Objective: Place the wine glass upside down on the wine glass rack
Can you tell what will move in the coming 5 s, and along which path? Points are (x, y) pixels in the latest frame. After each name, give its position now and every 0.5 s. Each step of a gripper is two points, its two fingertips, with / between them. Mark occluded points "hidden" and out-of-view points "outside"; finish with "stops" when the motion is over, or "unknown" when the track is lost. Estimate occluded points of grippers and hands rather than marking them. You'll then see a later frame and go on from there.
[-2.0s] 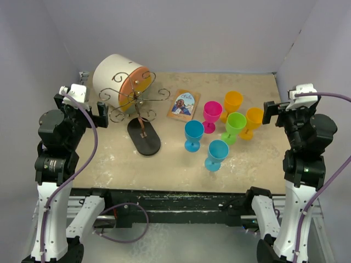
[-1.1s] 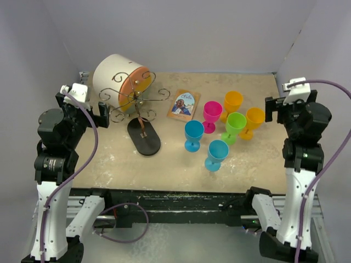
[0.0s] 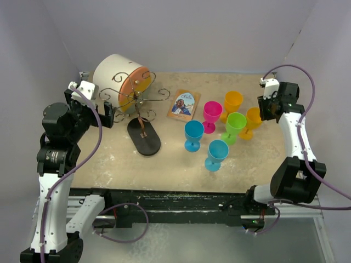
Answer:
orange plastic wine glass: (252, 122) (262, 109) (266, 95) (237, 83) (215, 76) (198, 66) (198, 66) (197, 66) (197, 66) (184, 63) (143, 50)
robot's left gripper: (92, 99)/(115, 107) (90, 99)/(114, 107) (86, 97)/(111, 104) (95, 90)/(118, 101) (125, 79)/(142, 92) (151, 71)/(164, 78) (162, 66)/(170, 68) (168, 66)/(171, 67) (171, 68)/(171, 68) (156, 61)/(156, 61) (111, 44)/(111, 44)
robot's right gripper: (261, 115)/(267, 114) (264, 114)/(265, 114) (283, 88)/(283, 88) (254, 74)/(255, 73) (226, 66)/(227, 65) (212, 56)/(212, 56) (211, 55)/(211, 54) (210, 55)/(211, 55) (211, 55)/(211, 55) (207, 67)/(223, 48) (220, 70)/(242, 52)

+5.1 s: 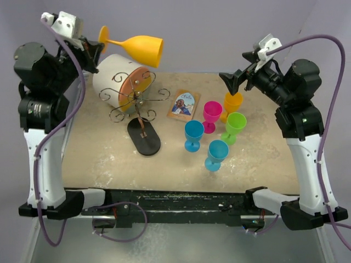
orange plastic wine glass: (138, 48) (81, 51) (72, 80) (92, 98) (109, 100) (119, 100) (123, 99) (126, 100) (124, 95) (118, 91) (116, 93)
robot's left gripper: (102, 42)/(102, 42) (31, 43)/(31, 43) (48, 72)/(48, 72) (81, 81)/(81, 81) (102, 81)/(102, 81) (111, 82)/(111, 82) (116, 81)/(116, 81) (119, 79)/(119, 79) (123, 75)/(123, 75) (119, 72)/(119, 72) (115, 76)/(115, 76)
robot's right gripper: (220, 72)/(242, 54) (224, 92)/(244, 76) (228, 95)/(249, 81) stops

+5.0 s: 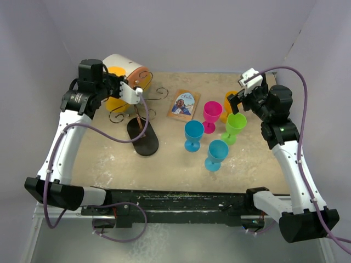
orange plastic wine glass: (116, 93) (116, 97) (120, 97) stops
green plastic wine glass: (234, 127) (234, 127) (234, 127) (234, 127) (234, 127) (234, 127) (234, 127) (234, 127) (233, 127) (240, 119) (257, 100)
robot's left gripper: (116, 76)/(116, 76) (114, 80)/(114, 81) (115, 84)/(115, 88) (116, 80)/(116, 91) (115, 77)/(118, 94) (113, 72)/(120, 92) (98, 66)/(119, 85) (96, 71)/(118, 89) stops
robot's right gripper: (228, 97)/(248, 83) (228, 97)/(248, 83) (228, 97)/(248, 83) (228, 98)/(248, 84) (228, 101)/(247, 86) (229, 103)/(247, 89) (234, 111)/(253, 100) (237, 120)/(249, 113) (240, 119)/(242, 118) (251, 114)/(252, 114) (272, 106)/(272, 106)

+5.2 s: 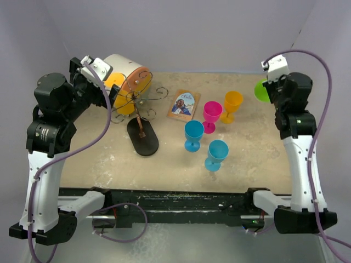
green plastic wine glass: (264, 91) (233, 76) (215, 80) (212, 82) (212, 83) (212, 85) (208, 84) (191, 74) (160, 55) (131, 36) (139, 44)
robot's left gripper: (95, 71)/(119, 87) (106, 70)/(128, 87) (132, 70)/(148, 82) (158, 73)/(171, 79) (181, 83)/(189, 86) (185, 84)/(186, 85) (185, 82)/(185, 82) (163, 71)/(163, 71) (128, 53)/(128, 53) (98, 33)/(98, 33) (118, 28)/(118, 28)
robot's right gripper: (277, 84)/(277, 84) (246, 66)/(247, 65) (230, 71)/(230, 71) (229, 72)/(229, 72) (229, 73)/(229, 73) (229, 74)/(229, 74) (227, 78)/(231, 73) (227, 89)/(239, 72) (230, 88)/(246, 71) (227, 101)/(241, 87) (227, 109)/(241, 93)

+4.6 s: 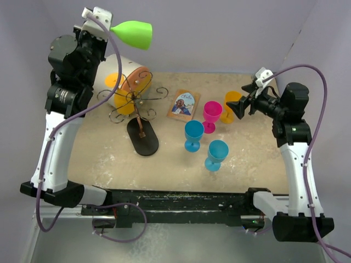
green plastic wine glass: (128, 33) (141, 46) (151, 65) (148, 74) (146, 81) (144, 86) (145, 91) (149, 92) (153, 91) (152, 91) (149, 93)
robot's left gripper: (97, 30)/(97, 30) (124, 30)/(124, 30) (136, 49)/(136, 49) (135, 57)/(135, 57) (134, 64)/(134, 64) (133, 68)/(133, 68) (135, 73)/(135, 73) (140, 75)/(140, 75) (146, 74)/(146, 74) (147, 74)/(147, 74) (142, 76)/(142, 76)
robot's right gripper: (227, 102)/(241, 87) (226, 110)/(240, 94) stops

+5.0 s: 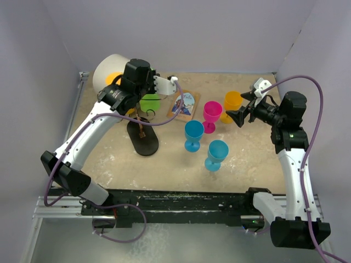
robot's left gripper: (143, 75)/(143, 75) (142, 76)/(142, 77) (141, 76)/(142, 80) (141, 74)/(142, 81) (141, 73)/(142, 82) (141, 76)/(146, 93) (122, 80)/(138, 103) (113, 82)/(132, 102) (111, 82)/(130, 102) stops
robot's right gripper: (227, 110)/(241, 95) (227, 110)/(241, 95) (227, 111)/(240, 95) (226, 111)/(240, 95) (227, 111)/(241, 95) (228, 111)/(242, 95) (234, 97)/(249, 84) (242, 92)/(252, 89) (238, 94)/(243, 93) (239, 96)/(241, 95) (240, 96)/(240, 96)

